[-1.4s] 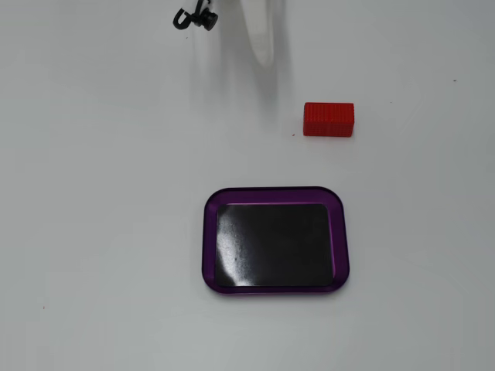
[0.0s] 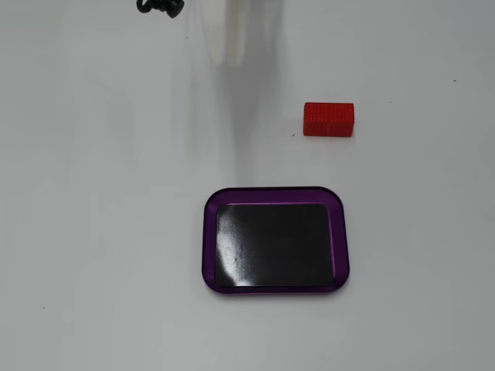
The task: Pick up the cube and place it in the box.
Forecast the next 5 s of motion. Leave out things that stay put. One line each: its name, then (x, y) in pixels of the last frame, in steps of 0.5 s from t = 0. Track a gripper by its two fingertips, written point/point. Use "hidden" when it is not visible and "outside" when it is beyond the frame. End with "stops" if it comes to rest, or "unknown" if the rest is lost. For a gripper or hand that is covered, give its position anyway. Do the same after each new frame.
red block: (329, 120) (329, 120) (329, 120) (329, 120) (329, 120) (329, 121) (329, 121) (326, 114) (299, 120) (258, 191) (262, 223)
white robot gripper: (234, 66)/(218, 63) (340, 144)/(329, 97) (317, 146)/(310, 100) (345, 146)/(327, 98) (362, 146)/(337, 98) (329, 154)/(319, 109) (343, 149)/(326, 107) (343, 130)/(331, 106) (317, 136)/(311, 112) (275, 211)/(274, 183) (278, 243)/(275, 214)

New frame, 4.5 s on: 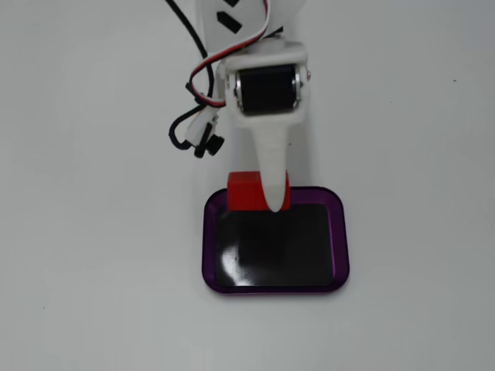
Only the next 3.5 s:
red block: (258, 191) (262, 223) (260, 214) (262, 227) (263, 234) stops
white robot gripper: (275, 211)/(274, 183) (278, 243)/(275, 214) (275, 235)/(274, 206) (276, 235)/(274, 198) (272, 185)/(270, 151) (262, 106)/(261, 91) (257, 96)/(256, 88) (230, 64)/(216, 48)

